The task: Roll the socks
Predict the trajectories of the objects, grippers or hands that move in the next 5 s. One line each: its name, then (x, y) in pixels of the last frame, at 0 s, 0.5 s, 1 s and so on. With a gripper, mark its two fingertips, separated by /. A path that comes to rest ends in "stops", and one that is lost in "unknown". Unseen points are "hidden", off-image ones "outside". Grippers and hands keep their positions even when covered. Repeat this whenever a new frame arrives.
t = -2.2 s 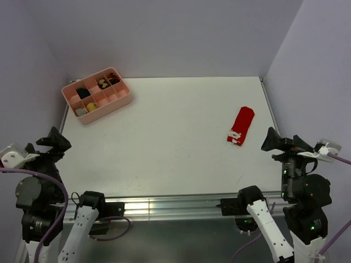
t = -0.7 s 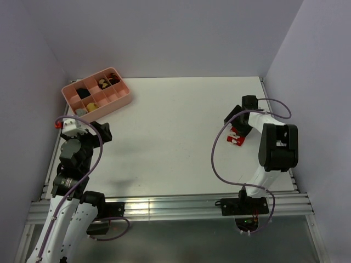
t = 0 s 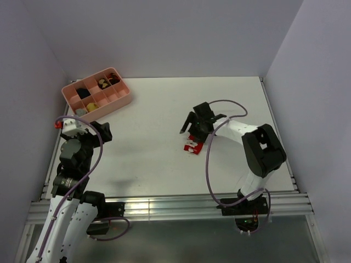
red sock with white pattern: (199, 135) (198, 135) (196, 137) (189, 144) (182, 149) (180, 146) (173, 136) stops
robot's right gripper: (181, 133)/(193, 140) (189, 120)/(198, 121) (200, 136)/(207, 136) (188, 146)/(194, 146) (179, 146)/(187, 144) (174, 153)/(181, 149) (165, 142)/(172, 139) (158, 152)/(164, 147) (160, 155)/(165, 149) (161, 155)/(165, 150) (162, 152)/(162, 151)

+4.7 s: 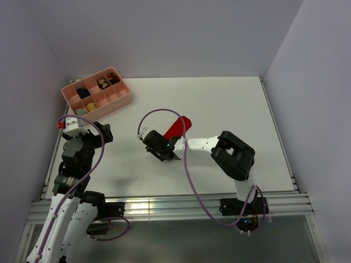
robot's left gripper: (89, 131)/(108, 124) (91, 131)/(110, 125) (110, 132)/(124, 125) (136, 142)/(145, 136) (146, 147)/(150, 143) (146, 148)/(148, 147) (151, 148)/(153, 147) (153, 147)/(155, 146) stops
robot's right gripper: (161, 155)/(164, 151) (161, 151)/(161, 151) (158, 150)/(158, 150) (159, 151)/(159, 151) (159, 151)/(159, 151) (160, 151)/(160, 151) (160, 150)/(160, 150) (160, 150)/(160, 150) (160, 150)/(160, 150) (159, 148)/(162, 149) (163, 147)/(167, 147)

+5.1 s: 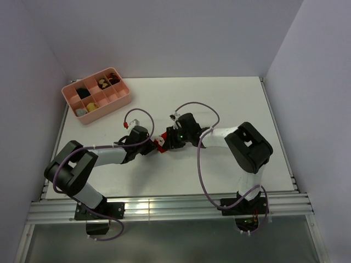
red sock with white pattern: (173, 134) (173, 134) (173, 134) (173, 134) (173, 134) (173, 135) (176, 135) (181, 136) (181, 138) stops
robot's left gripper: (155, 146)/(156, 146) (154, 147)/(155, 146) (154, 147)/(155, 146) (154, 147)/(155, 146) (154, 147)/(155, 147) (153, 147)/(154, 147) (152, 145)/(153, 144) (150, 142)/(154, 139) (156, 128)/(162, 125) (162, 139)/(168, 137) (170, 138)/(173, 137)

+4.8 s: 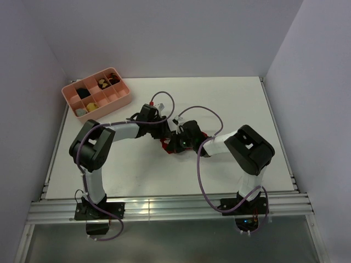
red sock with white pattern: (184, 141) (177, 136) (170, 131) (167, 129) (168, 128) (169, 129) (173, 128) (175, 128) stops
robot's left gripper: (168, 138)/(173, 137) (164, 139)/(164, 139) (148, 143)/(148, 143) (153, 140)/(154, 140) (159, 142)/(160, 142) (162, 140)/(163, 139) (166, 138)/(167, 138) stops
robot's right gripper: (166, 149)/(166, 149) (169, 148)/(169, 148) (170, 146)/(170, 146) (167, 144)/(167, 144) (167, 144)/(167, 144) (167, 145)/(167, 145) (168, 145)/(172, 145) (176, 141)/(182, 138) (169, 146)/(175, 141) (168, 144)/(174, 139) (171, 141)/(171, 141)

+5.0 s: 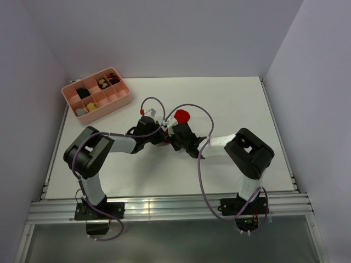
robot's left gripper: (169, 138)/(169, 138) (163, 137)/(165, 136) (157, 136)/(160, 135) (162, 138)/(166, 137) (166, 137)/(169, 136) (170, 138)/(173, 137) (172, 138)/(174, 137) (172, 138)/(174, 138) (172, 138)/(174, 138) (172, 138)/(174, 138) (166, 137)/(169, 135)
robot's right gripper: (171, 141)/(171, 141) (170, 142)/(170, 142) (168, 142)/(168, 142) (168, 145)/(168, 145) (168, 145)/(168, 145) (172, 145)/(174, 145) (176, 140)/(180, 138) (169, 144)/(174, 139) (169, 147)/(174, 142) stops

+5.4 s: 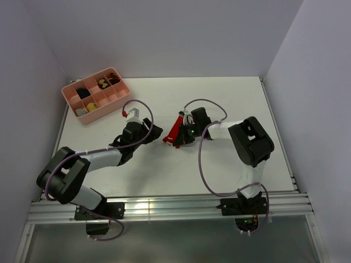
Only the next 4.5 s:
red sock with white pattern: (178, 131) (181, 134) (181, 134) (182, 135) (182, 135) (182, 134) (182, 134) (182, 135) (183, 134) (185, 133)
robot's left gripper: (154, 133)/(162, 129) (159, 145)/(167, 141) (164, 144)/(169, 140) (168, 142)/(168, 141) (167, 140)/(167, 139) (166, 140)/(167, 140) (167, 141)/(167, 140) (166, 140)/(167, 140) (161, 143)/(167, 139) (161, 142)/(169, 136)

